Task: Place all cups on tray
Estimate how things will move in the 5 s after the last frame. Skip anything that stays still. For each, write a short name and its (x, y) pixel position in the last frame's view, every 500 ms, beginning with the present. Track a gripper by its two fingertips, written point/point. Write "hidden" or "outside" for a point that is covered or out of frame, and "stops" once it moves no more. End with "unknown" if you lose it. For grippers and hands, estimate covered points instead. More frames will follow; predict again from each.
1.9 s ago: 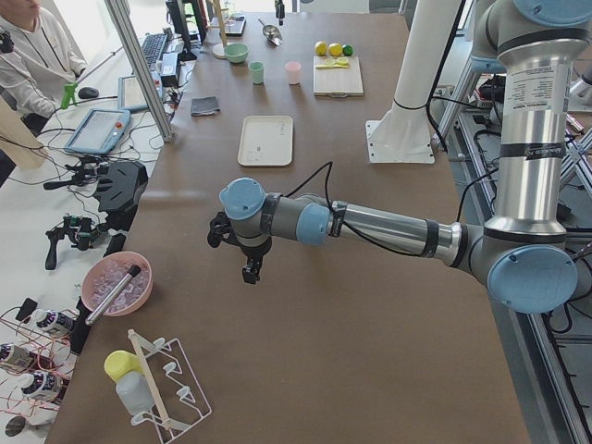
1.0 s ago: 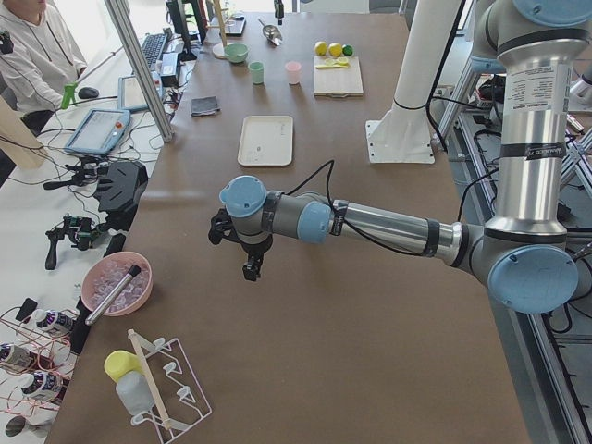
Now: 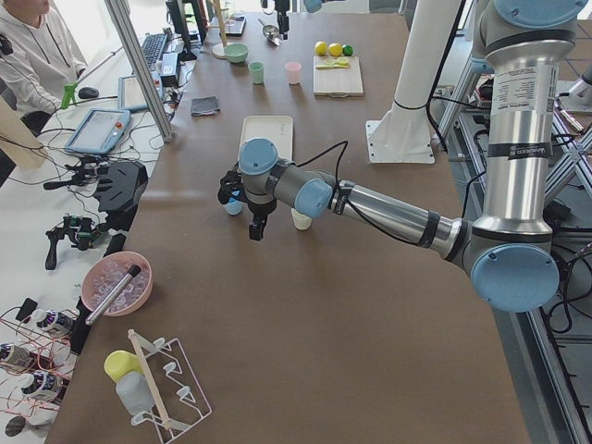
pink cup: (293, 72) (293, 72) (293, 72) (293, 72) (286, 79) (279, 85) (275, 92) (277, 100) (278, 108) hidden hidden
pale yellow cup: (302, 216) (302, 216) (302, 216) (302, 216) (302, 216) (303, 216) (302, 212) (300, 204) (297, 195) (284, 170) (272, 145)
robot's left gripper: (260, 234)/(270, 208) (263, 228)/(272, 202) (262, 227)/(271, 202) (266, 228)/(273, 203) (277, 227)/(283, 204) (288, 226)/(295, 204) (295, 226)/(301, 209) (298, 226)/(302, 213) (294, 200)/(294, 200) (274, 167)/(274, 167) (270, 150)/(270, 150)
robot's right gripper: (285, 45)/(281, 40) (290, 57)/(287, 51) (293, 66)/(290, 60) (294, 69)/(292, 67) (287, 71)/(287, 71) (277, 80)/(277, 79) (275, 91)/(274, 91) (276, 100)/(276, 100) (278, 104)/(278, 104) (279, 108)/(278, 106) (268, 87)/(267, 81)

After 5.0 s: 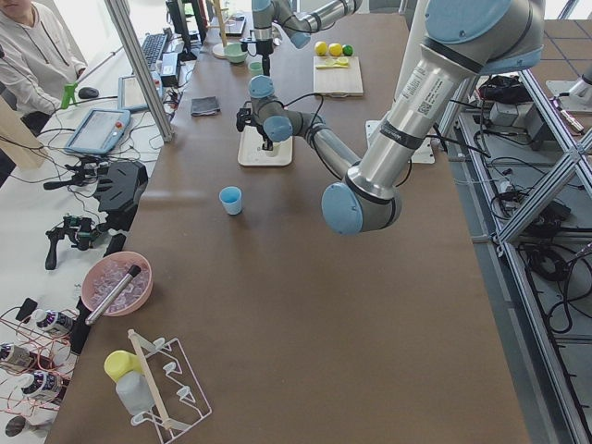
green cup: (256, 72) (256, 72) (256, 72) (257, 72) (258, 77) (259, 88) (260, 99) (261, 107) (262, 112) (263, 117) (264, 117)
blue cup: (231, 201) (231, 201) (231, 201) (231, 201) (231, 201) (231, 201) (231, 201) (233, 190) (235, 173) (237, 156) (242, 152)
robot's left gripper: (270, 150)/(270, 150) (273, 152)/(274, 149) (270, 156)/(272, 139) (267, 157)/(270, 140) (240, 176)/(246, 157) (220, 209)/(229, 190) (221, 216)/(229, 197) (225, 215)/(230, 201) (224, 190)/(224, 189) (231, 161)/(231, 160) (246, 149)/(246, 149)
robot's right gripper: (268, 88)/(268, 82) (261, 70)/(262, 63) (258, 67)/(258, 59) (259, 70)/(259, 64) (258, 70)/(258, 70) (254, 79)/(254, 79) (260, 95)/(260, 95) (266, 107)/(266, 107) (269, 112)/(269, 112) (259, 105)/(261, 99) (251, 84)/(253, 77)

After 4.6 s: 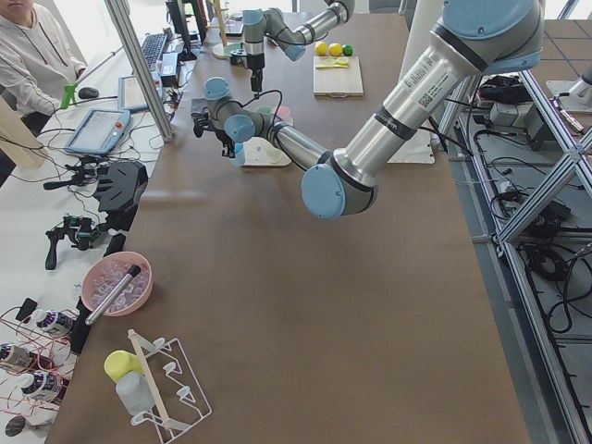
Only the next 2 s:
blue cup: (237, 154) (243, 152) (249, 150) stops
robot's left gripper: (233, 158)/(233, 157) (247, 149)/(247, 149) (232, 170)/(236, 155) (221, 212)/(230, 191) (220, 250)/(234, 227)
robot's right gripper: (257, 101)/(259, 94) (251, 83)/(254, 75) (255, 73)/(256, 66) (259, 62)/(259, 55) (265, 43)/(264, 36)

